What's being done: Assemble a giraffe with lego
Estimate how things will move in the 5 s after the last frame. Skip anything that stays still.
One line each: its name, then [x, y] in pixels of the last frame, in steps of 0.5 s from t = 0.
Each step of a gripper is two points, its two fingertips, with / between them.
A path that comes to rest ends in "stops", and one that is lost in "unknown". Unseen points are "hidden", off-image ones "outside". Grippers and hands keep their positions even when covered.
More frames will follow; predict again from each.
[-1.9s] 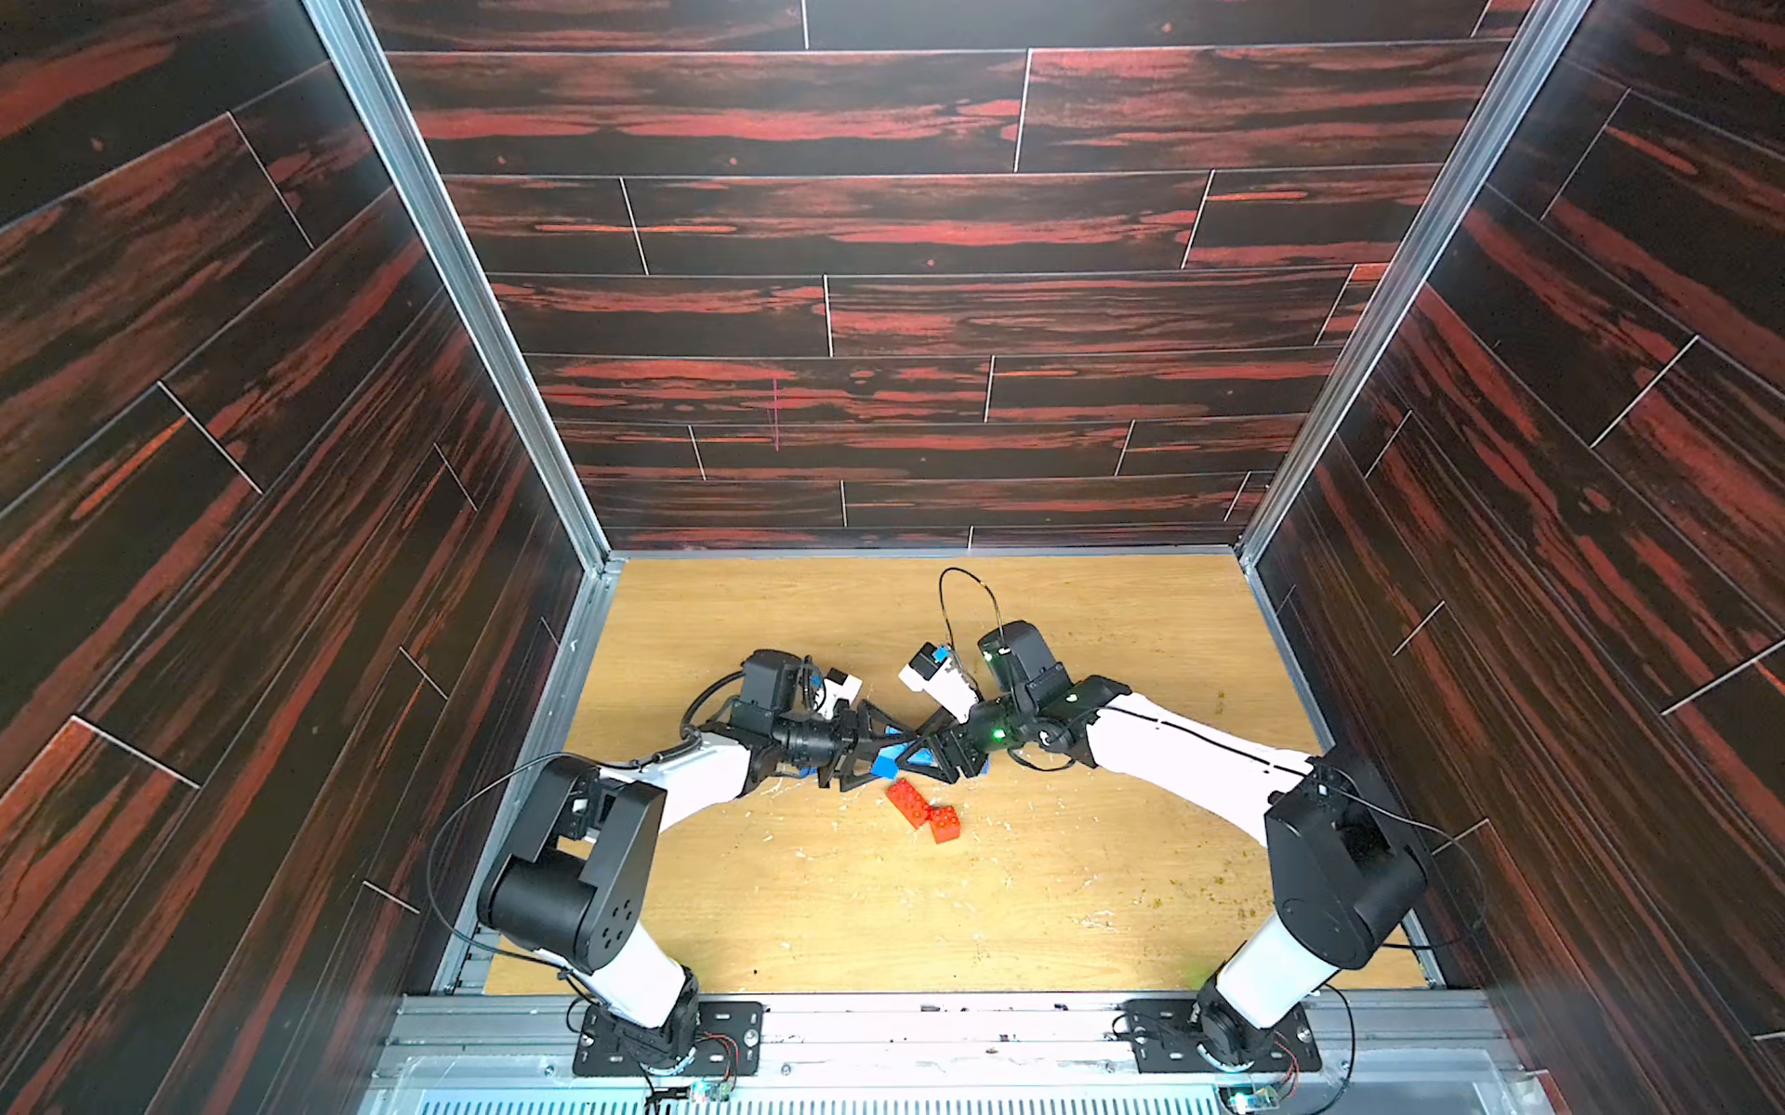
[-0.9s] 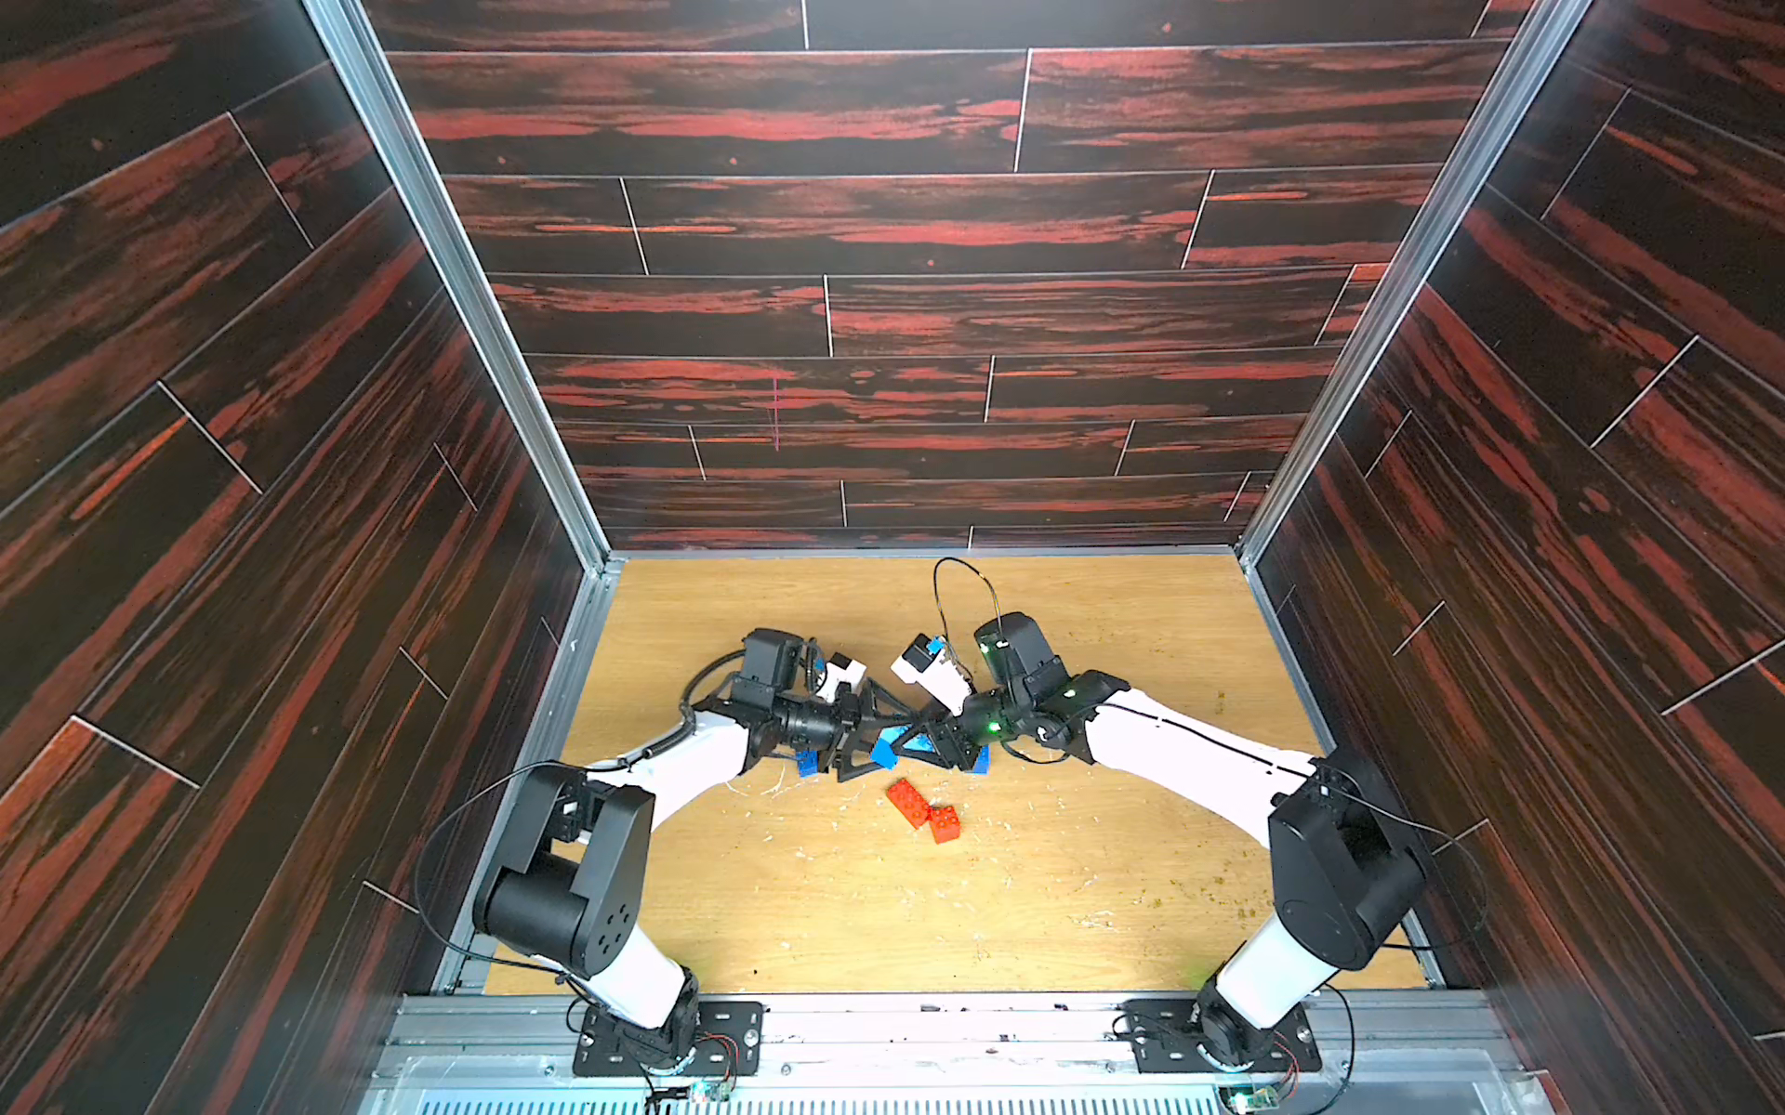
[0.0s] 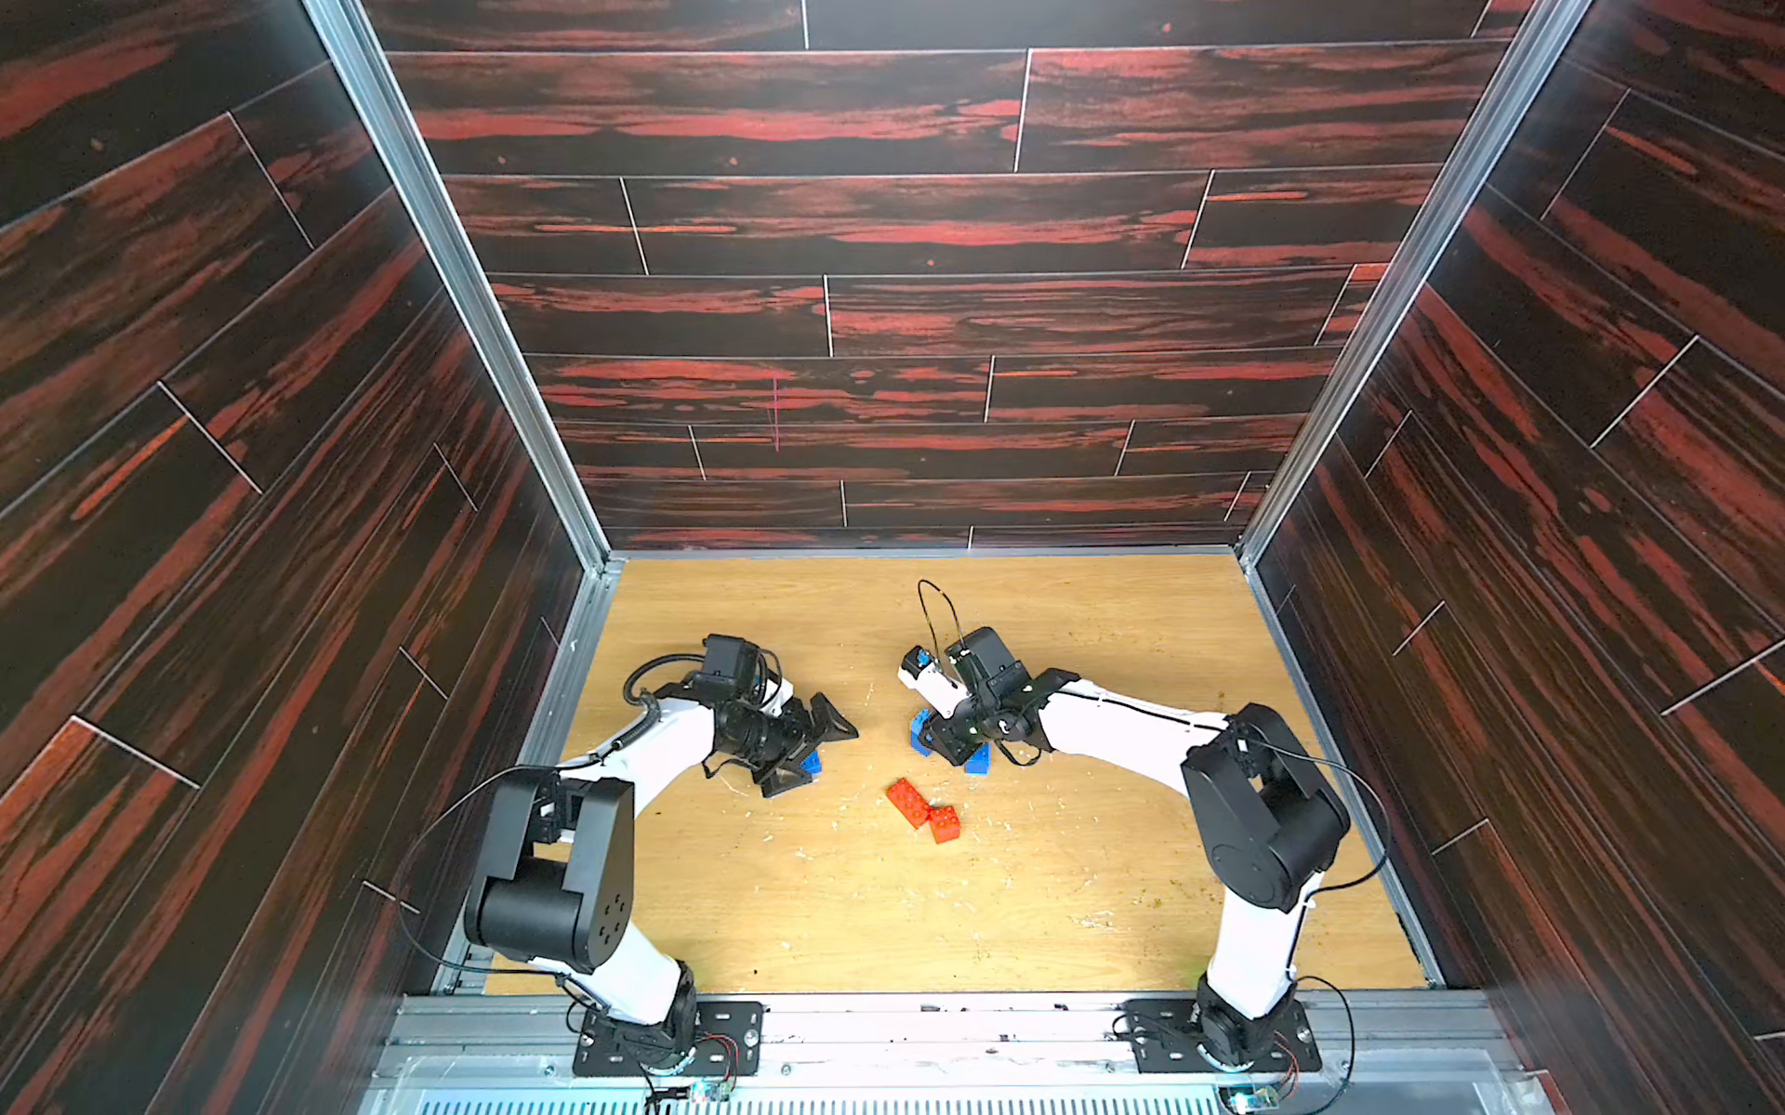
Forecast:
robot's right gripper: [920, 740]/[934, 726] [917, 736]/[930, 722] [916, 738]/[930, 724] [911, 746]/[937, 720] [898, 702]/[953, 679] [893, 659]/[956, 684] [905, 699]/[960, 731] [904, 712]/[956, 747] stops

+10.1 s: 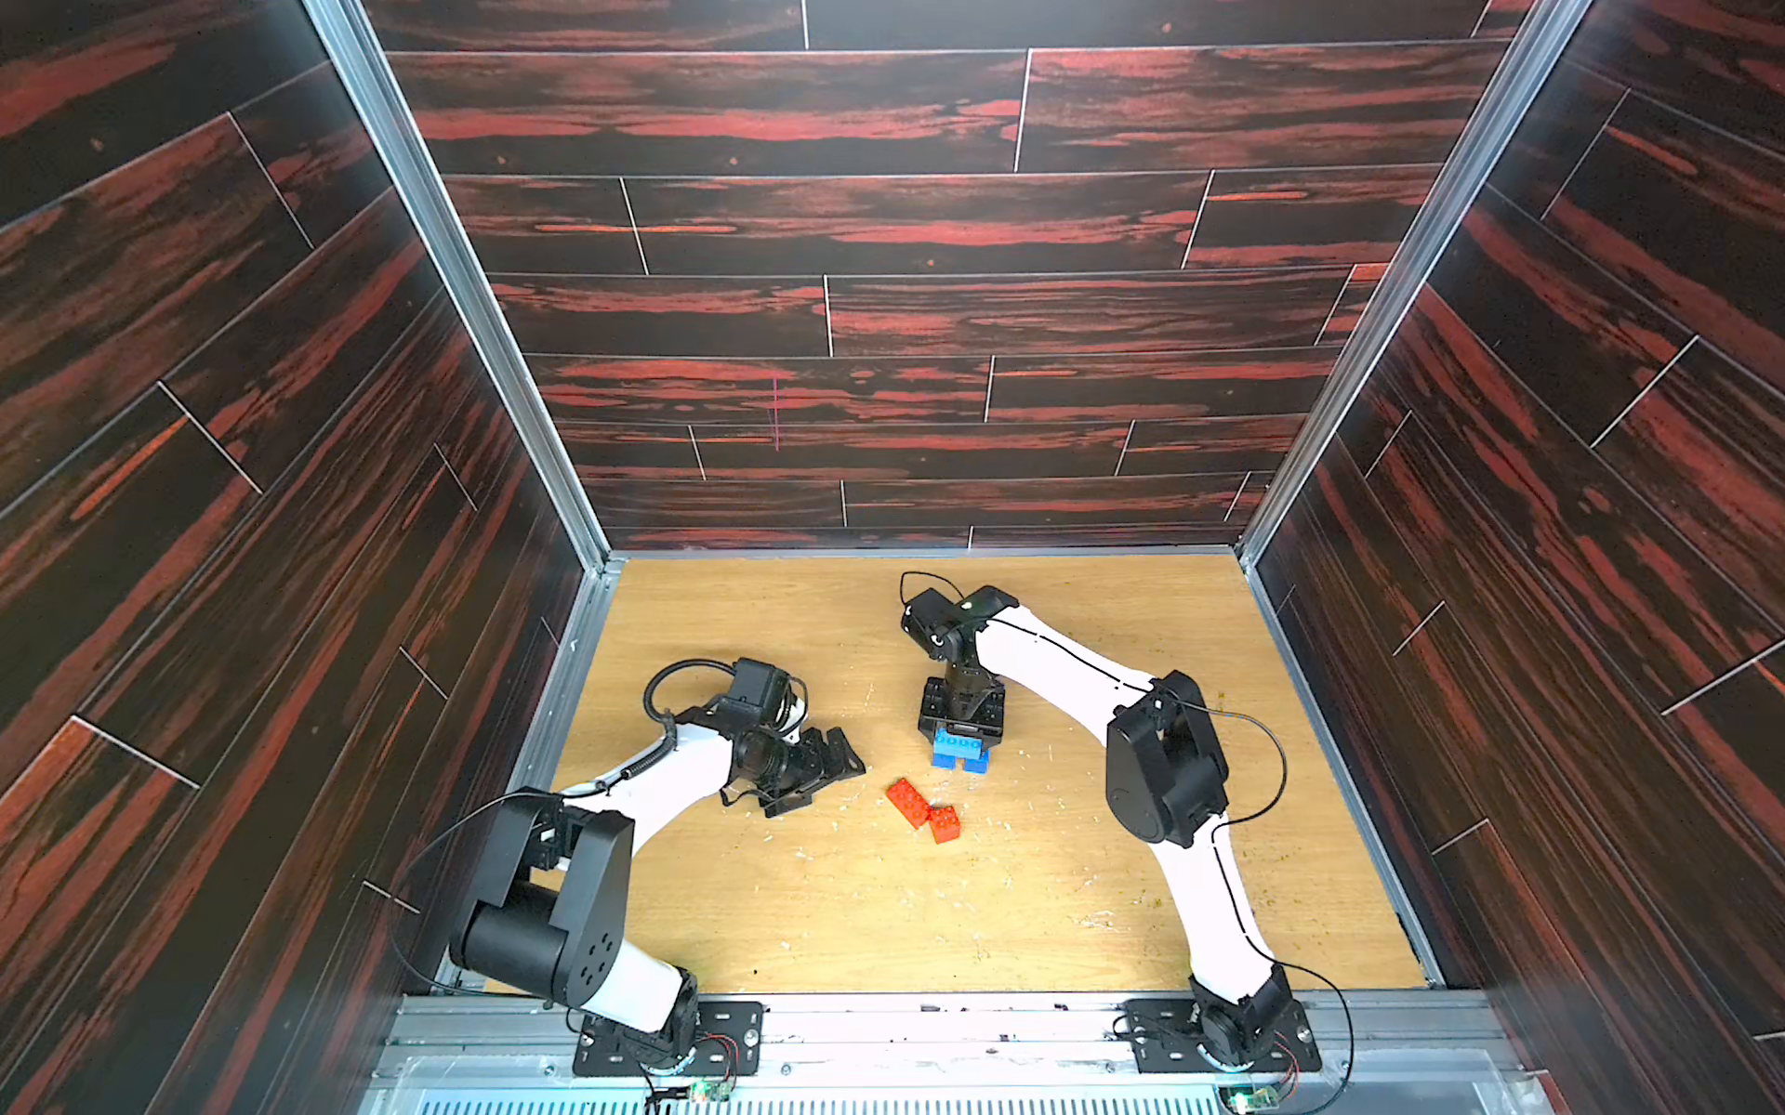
robot's left gripper: [812, 798]/[863, 770] [812, 798]/[863, 770] [812, 798]/[863, 770] [812, 798]/[863, 770] [811, 799]/[862, 772] [810, 800]/[862, 772] [809, 793]/[862, 767] [800, 780]/[857, 754] [784, 771]/[843, 746] stops
robot's right gripper: [936, 740]/[978, 748] [930, 737]/[972, 744] [932, 740]/[974, 746] [930, 743]/[972, 746] [925, 748]/[967, 748] [917, 750]/[971, 746] [909, 709]/[976, 702] [942, 790]/[995, 776] [922, 821]/[973, 806] [927, 831]/[966, 818] [939, 833]/[960, 826]

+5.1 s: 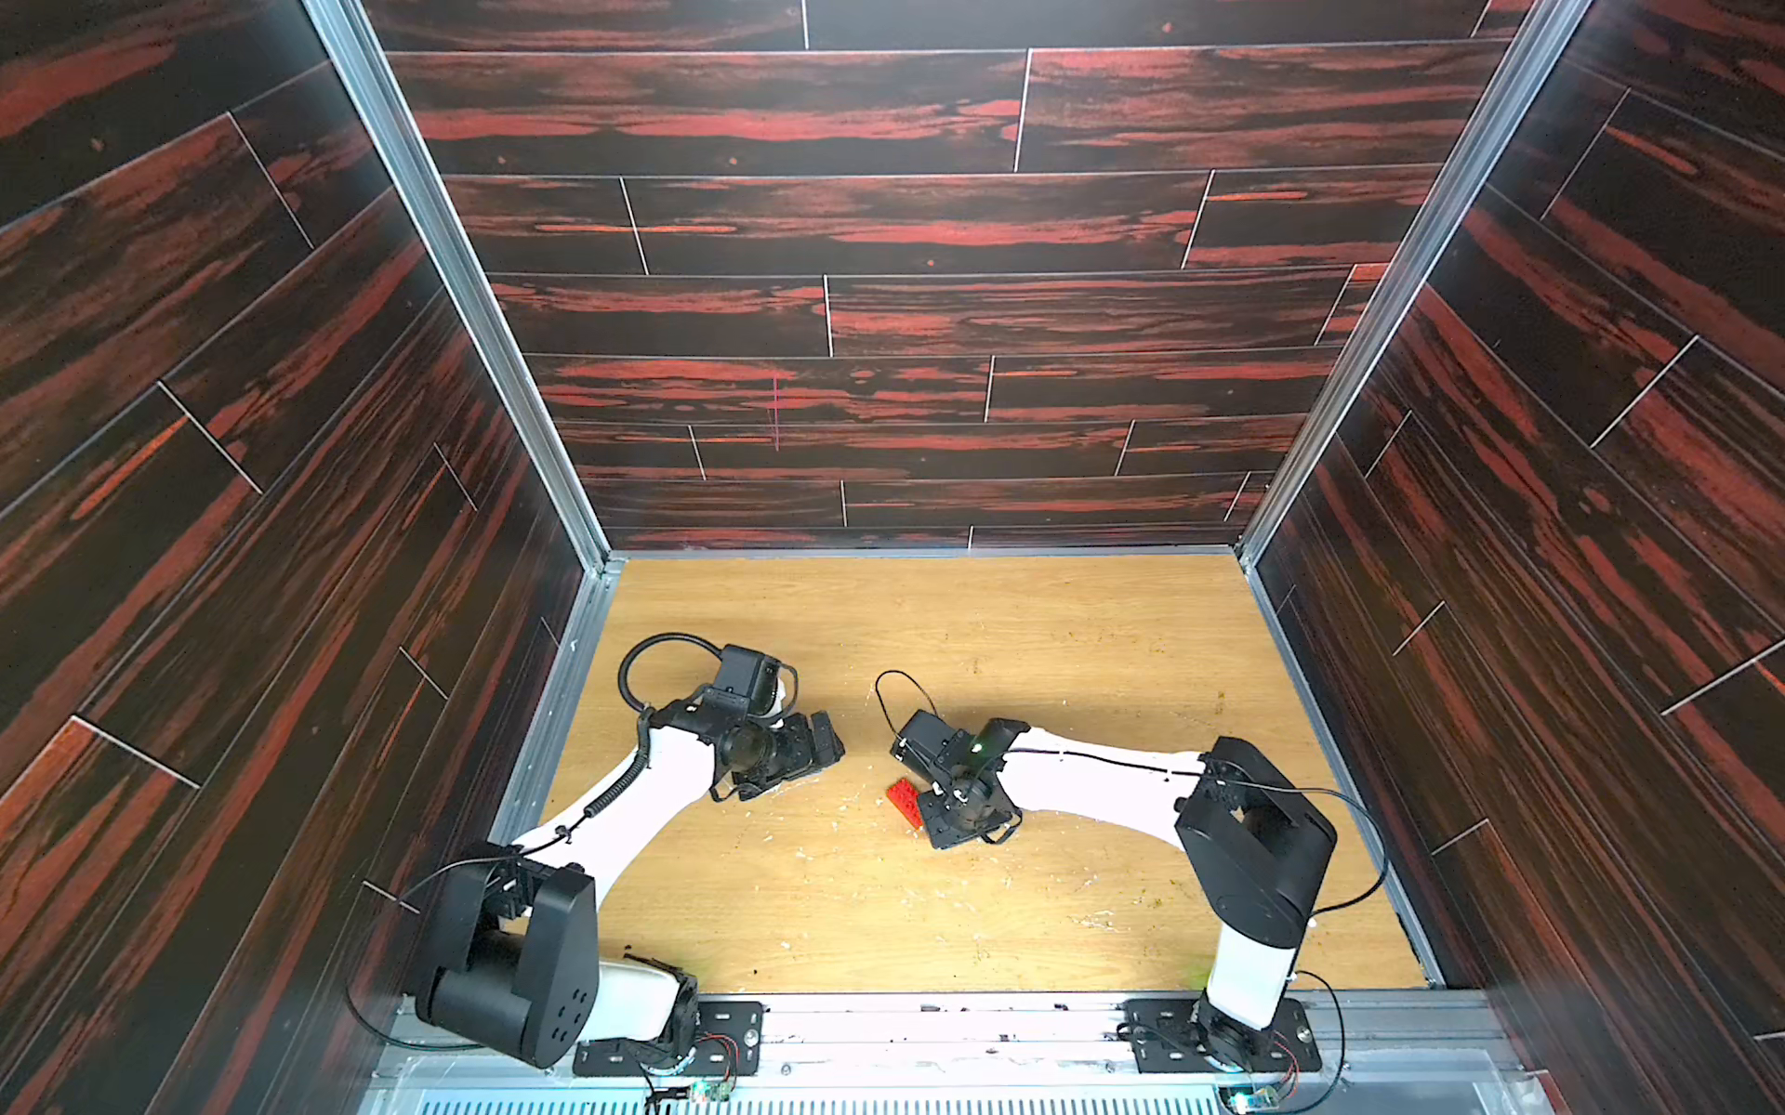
robot's right gripper: [940, 833]/[961, 825] [928, 777]/[950, 770] [934, 730]/[956, 725] [930, 734]/[952, 729] [930, 739]/[951, 734] [928, 741]/[949, 737] [929, 742]/[950, 737] [934, 745]/[955, 740] stops

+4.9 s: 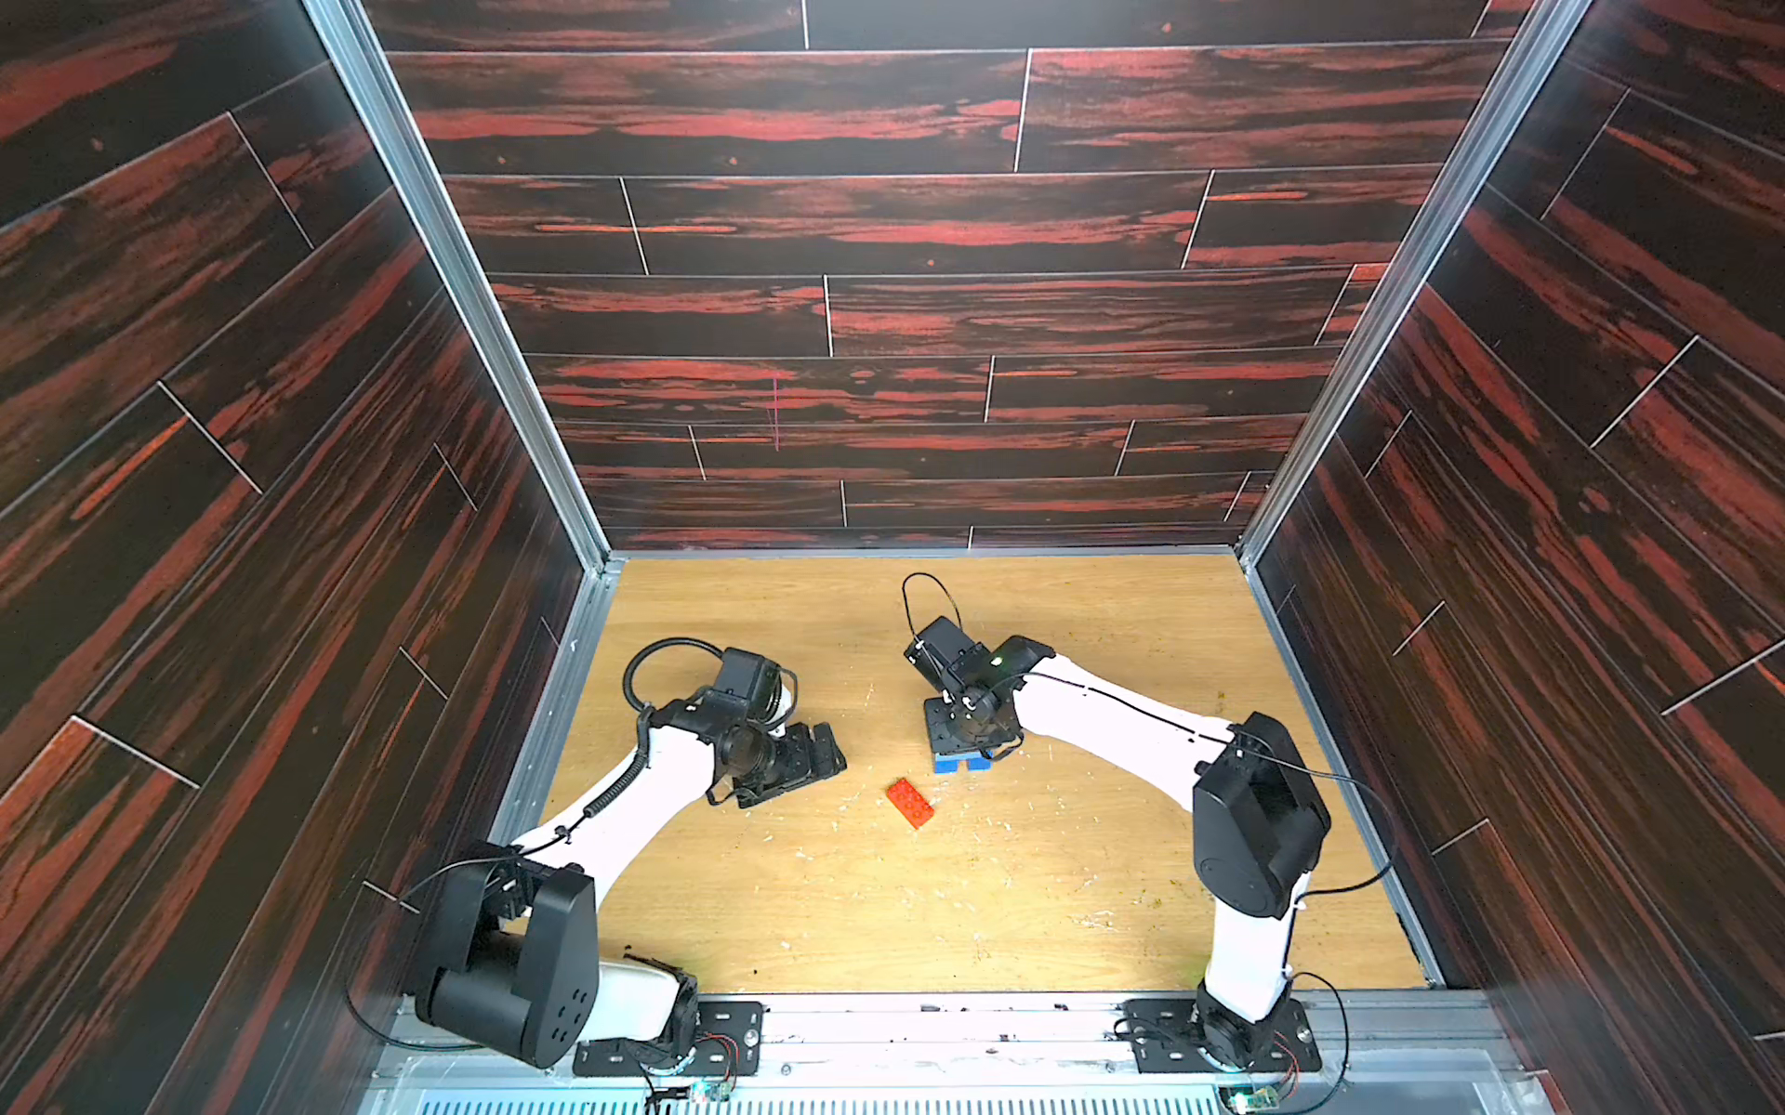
robot's left gripper: [785, 787]/[844, 765] [785, 787]/[844, 765] [785, 787]/[844, 765] [785, 787]/[844, 765] [785, 787]/[844, 765] [785, 787]/[843, 765] [785, 787]/[843, 765] [785, 787]/[843, 765] [785, 787]/[843, 765] [791, 787]/[853, 770] [821, 786]/[887, 794]
robot's right gripper: [944, 738]/[966, 736] [939, 739]/[961, 737] [938, 741]/[959, 739] [937, 740]/[959, 738] [936, 740]/[958, 738] [936, 742]/[958, 740] [937, 745]/[958, 741] [937, 745]/[958, 741] [937, 742]/[959, 738] [920, 728]/[985, 713] [981, 746]/[1050, 736]

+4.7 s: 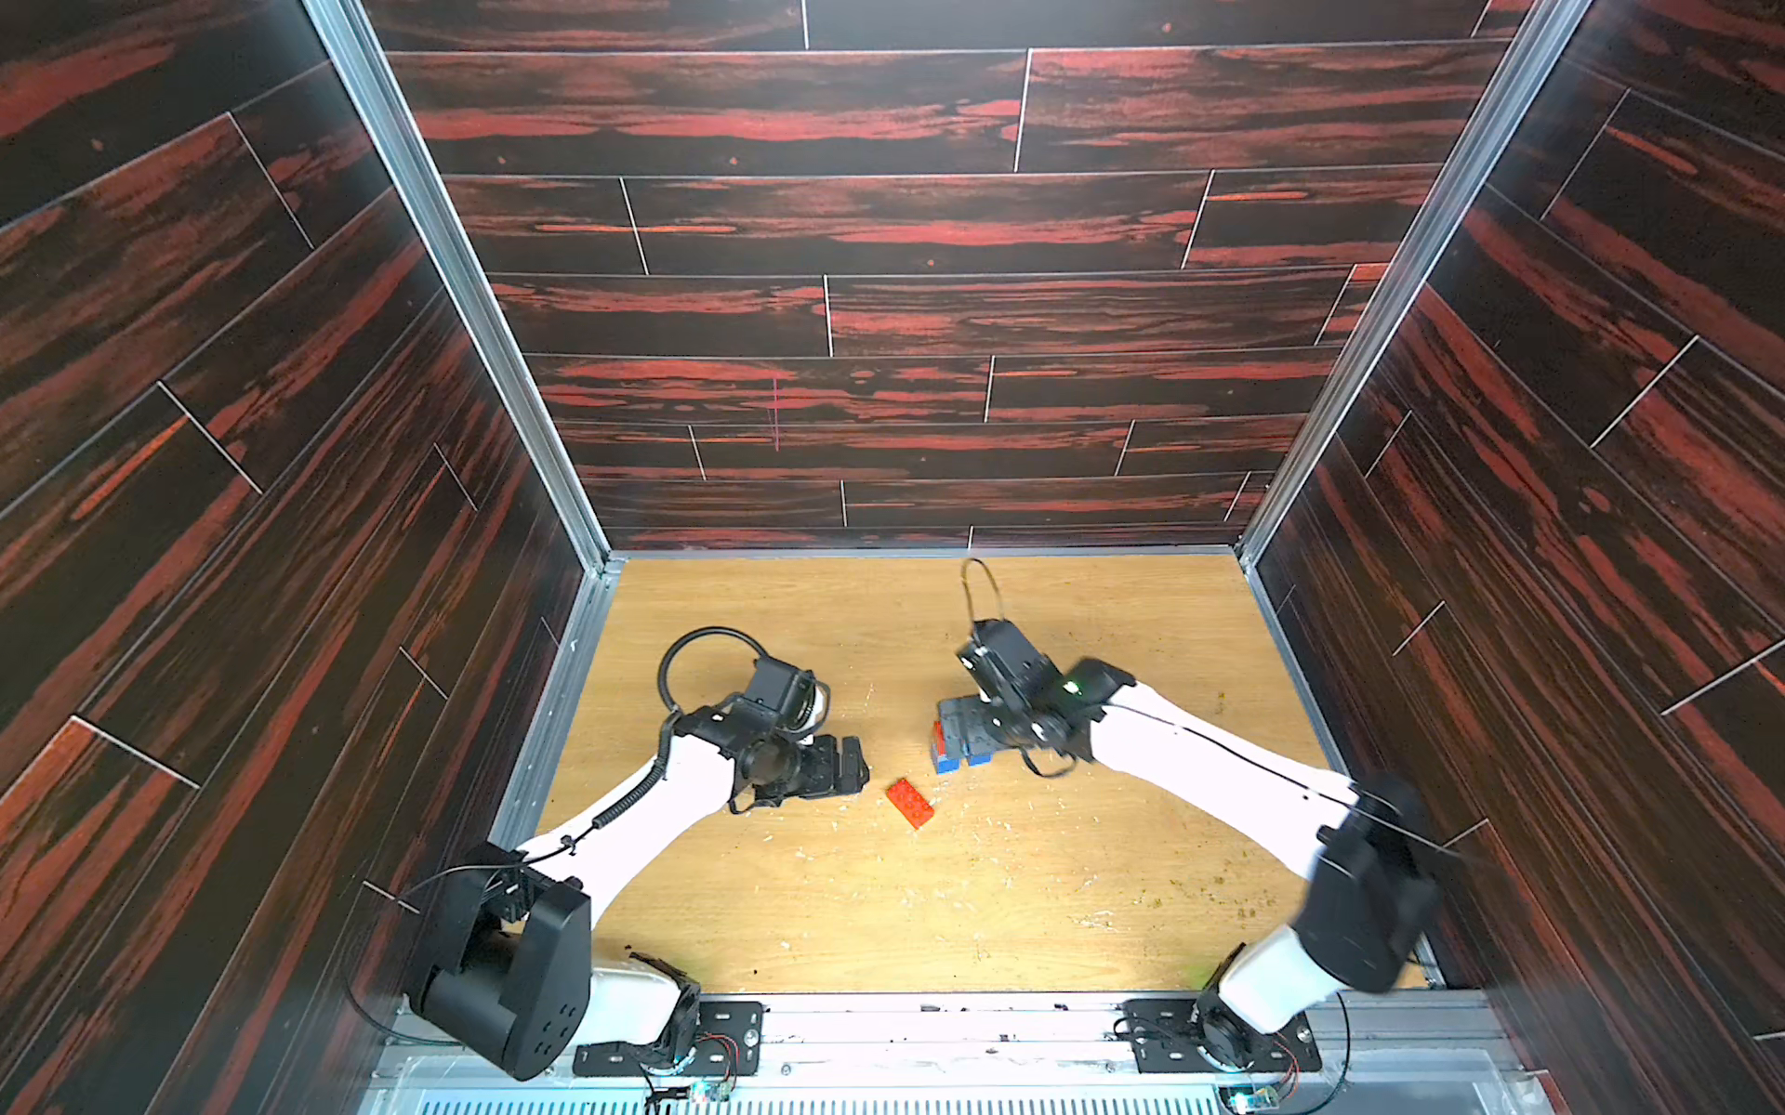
robot's left gripper: [803, 786]/[868, 777] [832, 781]/[897, 790] [886, 756]/[943, 751] [917, 761]/[964, 744] [907, 774]/[955, 760] [891, 794]/[940, 780] [804, 759]/[867, 739] [746, 785]/[812, 761] stops
robot's right gripper: [945, 729]/[1013, 717] [984, 763]/[1050, 753] [997, 773]/[1064, 766] [1007, 778]/[1075, 773] [1005, 782]/[1072, 776] [1000, 779]/[1068, 775] [932, 807]/[999, 800] [884, 803]/[946, 804] [880, 816]/[937, 819] stops

